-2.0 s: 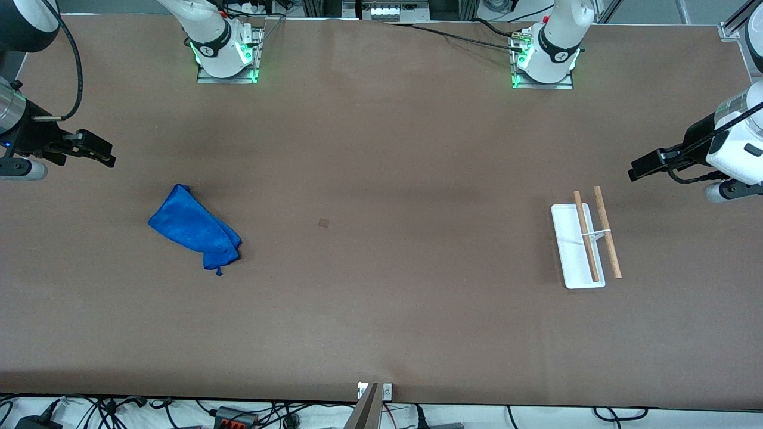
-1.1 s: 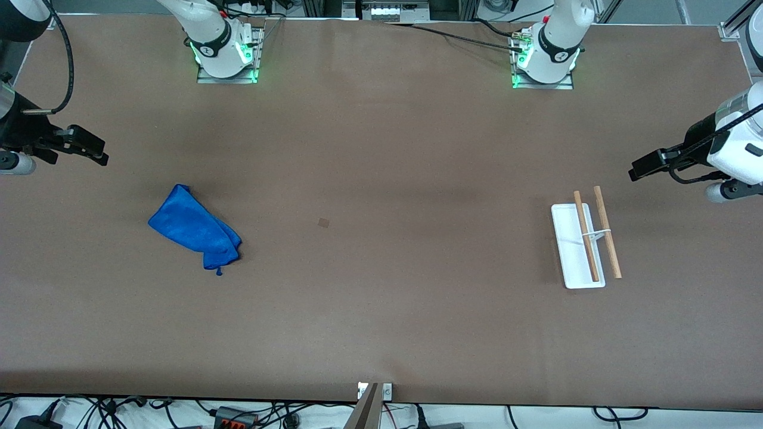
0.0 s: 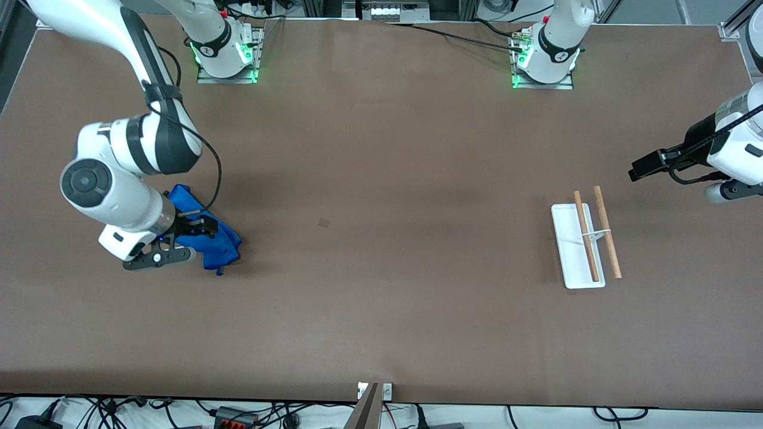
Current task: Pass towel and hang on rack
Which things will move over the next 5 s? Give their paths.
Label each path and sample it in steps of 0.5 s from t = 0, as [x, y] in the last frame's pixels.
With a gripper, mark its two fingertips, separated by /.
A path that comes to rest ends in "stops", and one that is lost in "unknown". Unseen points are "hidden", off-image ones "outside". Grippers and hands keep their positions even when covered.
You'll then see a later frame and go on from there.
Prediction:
blue towel: [197, 228] [197, 228] [197, 228] [197, 228] [197, 228] [197, 228] [198, 228] [204, 234] [257, 248] [348, 237] [410, 208]
robot's right gripper: [171, 240]/[209, 234] [188, 255]/[222, 252] [194, 265]/[225, 264] [196, 267]/[225, 267] [198, 261]/[225, 262] [202, 260]/[227, 261] [211, 261]/[222, 261] [219, 265]/[219, 265] [257, 256]/[258, 255] [342, 211]/[343, 210] [413, 182]/[414, 181]

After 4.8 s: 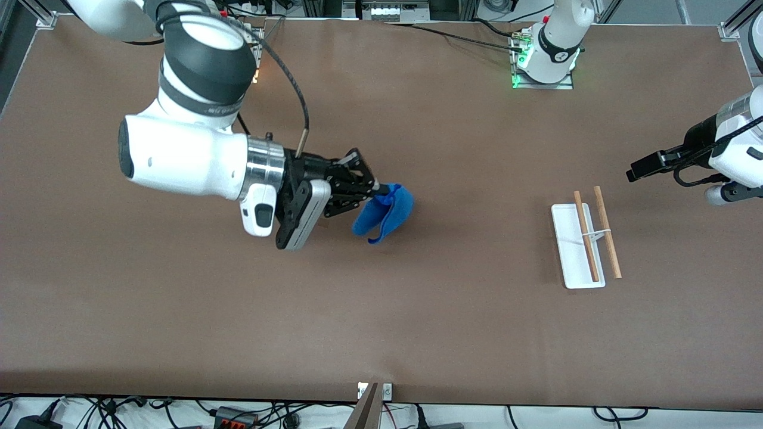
blue towel: [385, 212] [442, 203] [445, 200] [454, 192] [457, 195] [456, 195] [459, 195] [457, 197] [452, 196] [455, 196] [477, 208]
robot's left gripper: [629, 177]/[670, 168] [626, 176]/[667, 168] [613, 173]/[653, 169] [558, 179]/[591, 189] [521, 181]/[542, 210] [493, 181]/[508, 213] [474, 183]/[487, 216] [466, 190]/[480, 223] [451, 199]/[458, 215] [454, 207]/[454, 208] [476, 206]/[476, 207]
robot's right gripper: [388, 194]/[388, 193] [455, 162]/[456, 161] [469, 158]/[469, 157] [474, 158]/[474, 156] [474, 160]/[475, 159] [478, 163]/[479, 162] [478, 163]/[479, 162] [478, 164]/[478, 163] [478, 164]/[478, 163] [477, 164]/[478, 163] [443, 198]/[462, 173]

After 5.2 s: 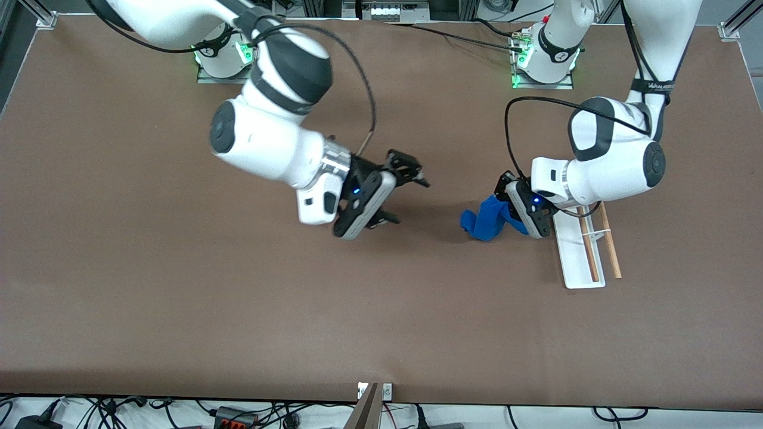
blue towel: [491, 218] [520, 232] [551, 237] [567, 240] [583, 244] [593, 245] [593, 244] [593, 244] stops
robot's left gripper: [489, 204]/[489, 205] [537, 211]/[537, 212] [573, 218]/[573, 219] [600, 226]/[601, 226] [623, 226]/[623, 226] [636, 227]/[636, 227] [636, 234]/[636, 235] [633, 239]/[633, 239] [627, 235]/[636, 245] [627, 229]/[649, 256] [639, 228]/[662, 255]
robot's right gripper: [397, 220]/[423, 187] [276, 227]/[314, 212] [176, 241]/[219, 237] [151, 237]/[197, 237] [104, 227]/[153, 231] [32, 206]/[81, 213] [28, 179]/[78, 184] [41, 163]/[89, 167] [42, 163]/[91, 165] [52, 169]/[101, 169] [48, 169]/[97, 170]

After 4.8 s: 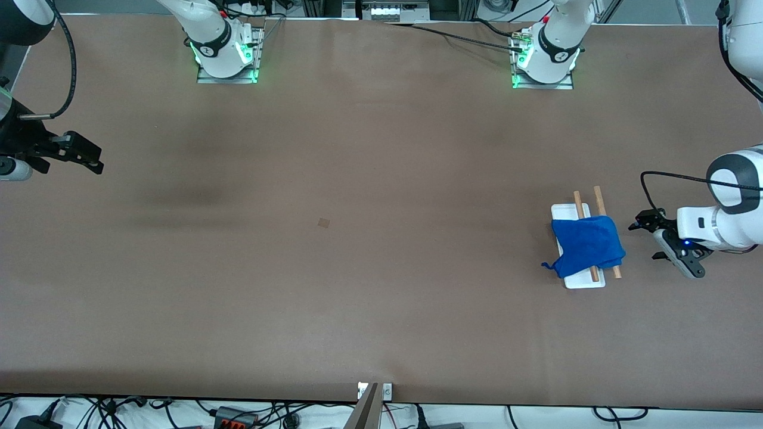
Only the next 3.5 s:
robot's left gripper: [631, 229]/[652, 255] [654, 221]/[678, 249] [673, 206]/[699, 235] [680, 187]/[710, 210] [639, 182]/[675, 197] [634, 179]/[672, 192] [617, 171]/[663, 178] [625, 157]/[670, 153]
robot's right gripper: [49, 169]/[98, 170] [41, 168]/[91, 170] [41, 164]/[90, 166] [45, 163]/[94, 165] [56, 163]/[103, 164] [55, 159]/[102, 160] stops

